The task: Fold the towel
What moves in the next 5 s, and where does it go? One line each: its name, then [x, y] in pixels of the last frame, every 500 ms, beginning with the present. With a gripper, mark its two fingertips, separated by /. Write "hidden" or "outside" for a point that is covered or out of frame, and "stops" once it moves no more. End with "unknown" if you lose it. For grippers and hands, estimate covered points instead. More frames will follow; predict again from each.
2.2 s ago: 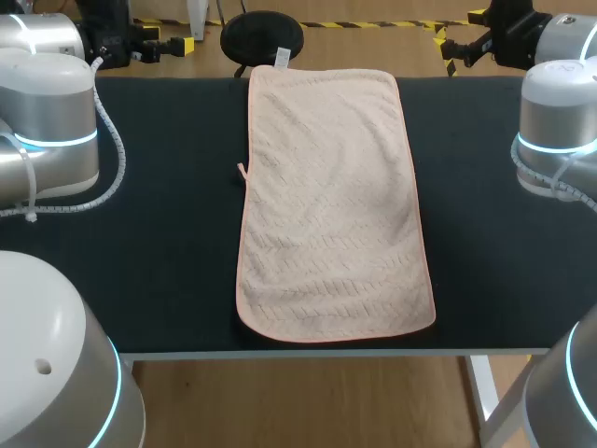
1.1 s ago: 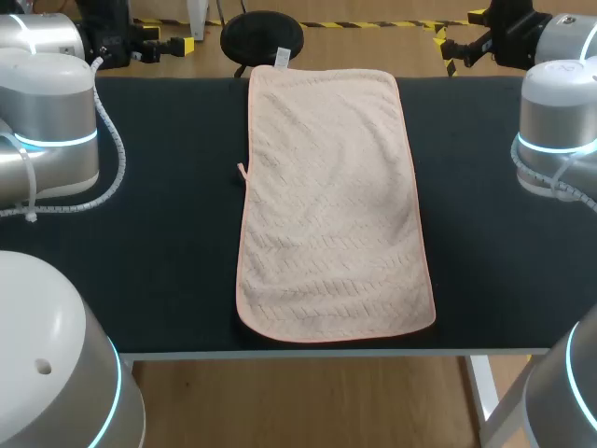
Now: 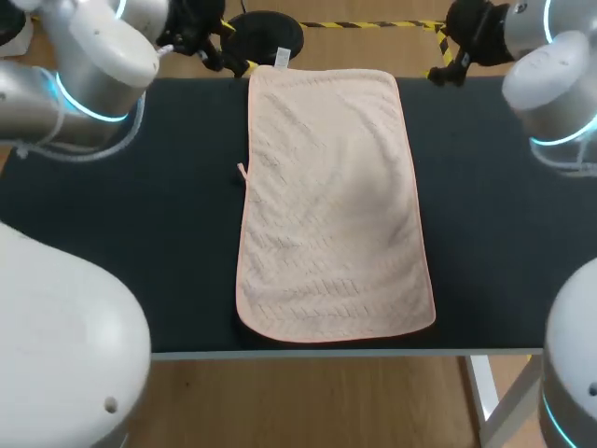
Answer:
robot's left gripper: [234, 33]/[255, 65] [245, 37]/[251, 74] [289, 52]/[295, 88] [278, 92]/[283, 125] [266, 116]/[267, 148] [267, 134]/[266, 166] [268, 141]/[267, 174] [268, 151]/[266, 185] [269, 154]/[266, 189] [267, 162]/[265, 195] [270, 169]/[268, 191]
robot's right gripper: [421, 74]/[439, 36] [438, 79]/[440, 37] [447, 86]/[449, 52] [424, 107]/[430, 77] [404, 146]/[401, 116] [408, 162]/[397, 135] [400, 167]/[391, 142] [397, 174]/[390, 150] [399, 176]/[394, 153] [400, 177]/[396, 154] [401, 177]/[397, 161]

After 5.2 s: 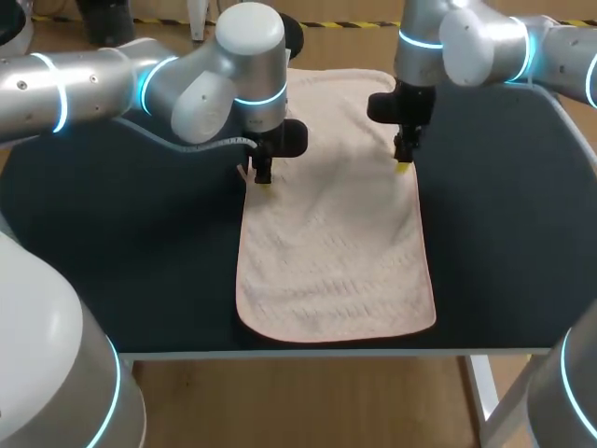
pink towel: [333, 207] [333, 206] [332, 196] [326, 169] [322, 131] [320, 91] [317, 51] [319, 61] [318, 102] [314, 131] [311, 148]
robot's left gripper: [269, 174]/[268, 187] [270, 173]/[270, 174] [268, 140]/[268, 141] [256, 77]/[256, 78] [250, 3]/[250, 3] outside outside outside [245, 54]/[245, 54] [235, 98]/[235, 99] [243, 120]/[243, 121]
robot's right gripper: [400, 174]/[398, 165] [400, 164]/[400, 164] [403, 144]/[402, 144] [407, 92]/[406, 91] [408, 9]/[408, 9] outside outside outside [397, 42]/[397, 42] [390, 80]/[390, 79] [383, 113]/[383, 113]

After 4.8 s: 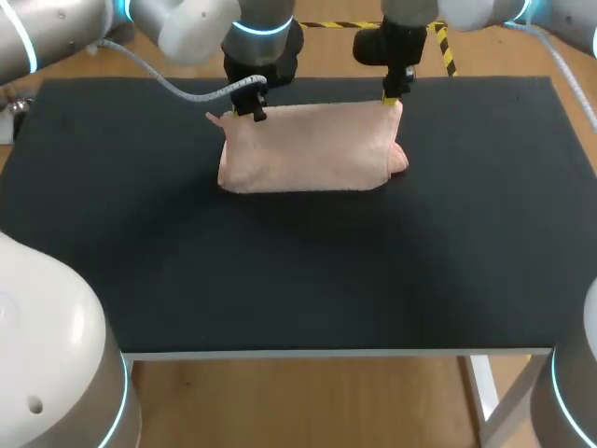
robot's left gripper: [241, 114]/[241, 114] [240, 113]/[241, 116] [242, 87]/[252, 116] [225, 105]/[232, 140] [218, 106]/[224, 142] stops
robot's right gripper: [387, 106]/[387, 106] [377, 107]/[377, 104] [378, 106]/[373, 81] [384, 119]/[367, 87] [392, 123]/[371, 92] [391, 123]/[370, 92] [391, 123]/[370, 92] [391, 123]/[383, 92] [383, 106]/[390, 83] [380, 89]/[397, 80] [395, 107]/[416, 107]

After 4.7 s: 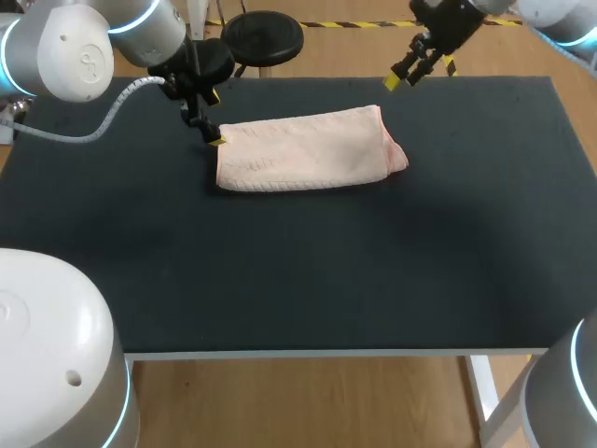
pink towel: [309, 151] [309, 151] [309, 151] [309, 151] [309, 151] [308, 151] [307, 150] [305, 149] [289, 147] [274, 147] [268, 147]
robot's right gripper: [385, 89]/[404, 85] [399, 112]/[420, 115] [391, 134]/[410, 140] [387, 143]/[406, 152] [382, 148]/[400, 159] [372, 151]/[389, 162] [362, 151]/[377, 160] [362, 138]/[366, 140] [321, 139]/[322, 140] [280, 145]/[282, 145] [262, 145]/[263, 145]

